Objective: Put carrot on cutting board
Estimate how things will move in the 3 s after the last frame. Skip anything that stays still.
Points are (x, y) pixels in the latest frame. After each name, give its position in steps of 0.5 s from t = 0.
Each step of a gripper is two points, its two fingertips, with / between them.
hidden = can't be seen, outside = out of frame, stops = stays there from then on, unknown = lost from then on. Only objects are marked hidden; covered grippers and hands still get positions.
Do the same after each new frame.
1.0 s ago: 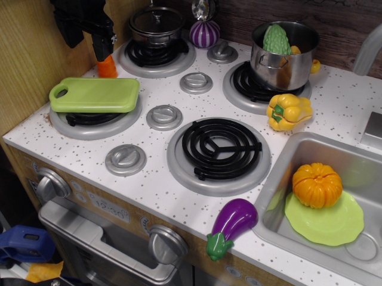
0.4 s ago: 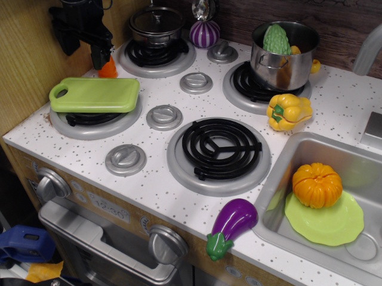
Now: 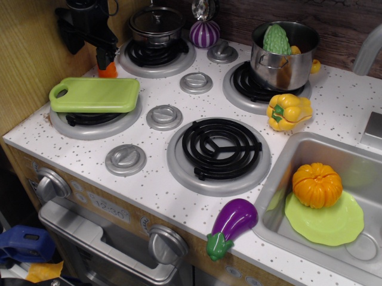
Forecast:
orange toy carrot: (106, 66) (106, 66) (106, 66) (108, 64) (99, 56) (93, 55) (109, 68)
black robot gripper: (73, 53)/(103, 68) (85, 58)/(112, 73) (93, 63)/(118, 77) (99, 61)/(115, 70) (90, 52)/(106, 61) (84, 51)/(102, 61) (98, 64)/(120, 74)

